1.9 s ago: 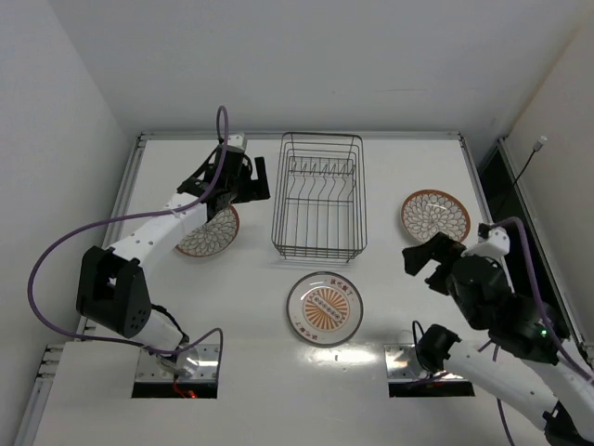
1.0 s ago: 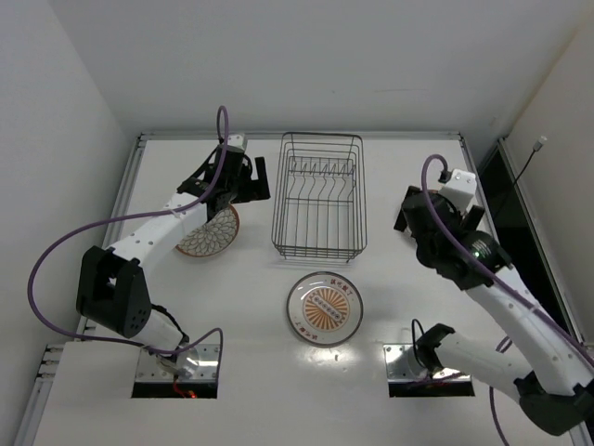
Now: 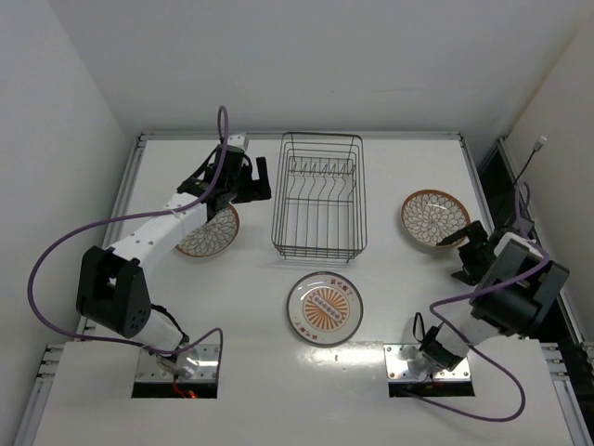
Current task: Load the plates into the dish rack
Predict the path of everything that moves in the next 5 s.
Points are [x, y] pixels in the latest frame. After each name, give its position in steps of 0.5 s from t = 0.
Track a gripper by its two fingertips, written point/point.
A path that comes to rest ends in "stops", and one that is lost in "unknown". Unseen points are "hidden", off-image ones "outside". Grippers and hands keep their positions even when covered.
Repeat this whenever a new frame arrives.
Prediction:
floral plate with orange rim: [435, 218] [435, 218] [437, 191] [408, 156] [366, 150] [361, 151] [350, 152] [358, 152] [358, 155] [355, 158] [349, 166]
right gripper: [438, 244]/[453, 275] [444, 240]/[451, 252] [452, 211]/[455, 215] [421, 169]/[424, 173] [371, 148]/[376, 151] [358, 147]/[363, 148] [346, 146]/[352, 147] [351, 142]/[357, 142] [350, 144]/[356, 144] [348, 144]/[353, 144] [334, 142]/[347, 141]

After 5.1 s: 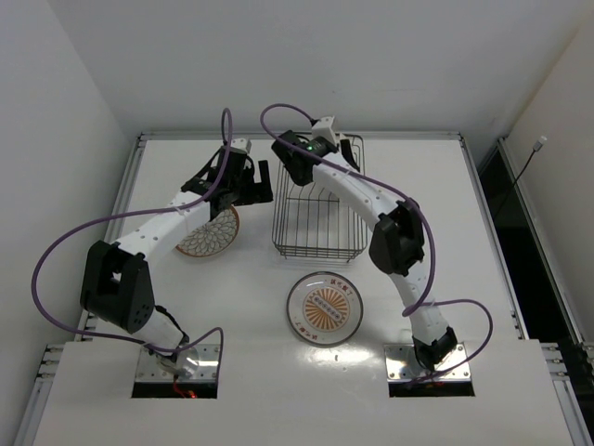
white plate with orange sunburst: [325, 308] [325, 308] [325, 308] [324, 308] [318, 306] [329, 289] [346, 202] [321, 155] [327, 152] [329, 160] [328, 166]
right gripper: [330, 141]/[345, 140] [333, 150]/[361, 149] [364, 250]/[387, 257] [346, 302]/[369, 314] [344, 307]/[349, 310] [356, 291]/[360, 295] [373, 209]/[376, 214] [320, 152]/[326, 153] [323, 143]/[329, 143] [324, 146]/[330, 145] [320, 147]/[328, 145]

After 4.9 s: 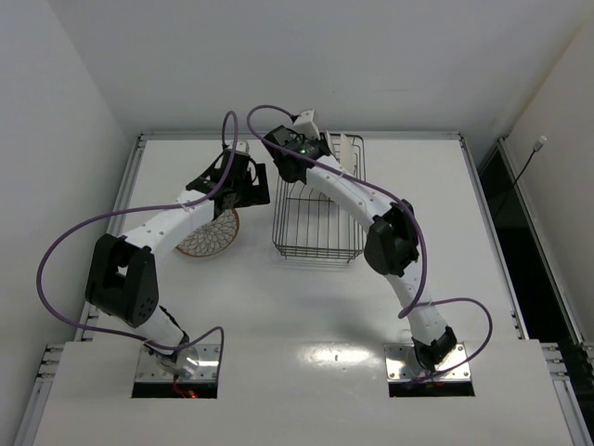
floral plate with orange rim: [207, 229] [207, 229] [207, 229] [207, 229] [197, 219] [225, 170] [279, 146] [313, 155] [315, 162] [315, 165] [320, 167]
left gripper: [260, 164]/[227, 164] [256, 164]/[224, 164] [252, 198]/[221, 194] [244, 218]/[219, 210] [225, 216]/[220, 212] [241, 163]/[235, 164] [282, 135]/[278, 138] [312, 140]/[308, 143] [317, 146]/[313, 149] [320, 149]/[316, 152] [339, 145]/[318, 115]
right gripper: [322, 148]/[328, 147] [311, 141]/[331, 136] [328, 190]/[352, 190] [343, 213]/[368, 216] [358, 224]/[383, 227] [367, 240]/[392, 244] [378, 252]/[403, 255] [386, 257]/[411, 260] [390, 257]/[415, 261] stops

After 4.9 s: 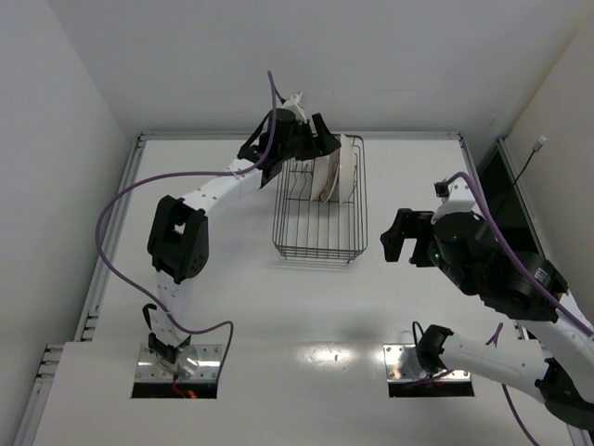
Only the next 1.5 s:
left gripper: [340, 144]/[317, 114] [338, 150]/[323, 117] [317, 153]/[303, 120] [261, 159]/[244, 139]

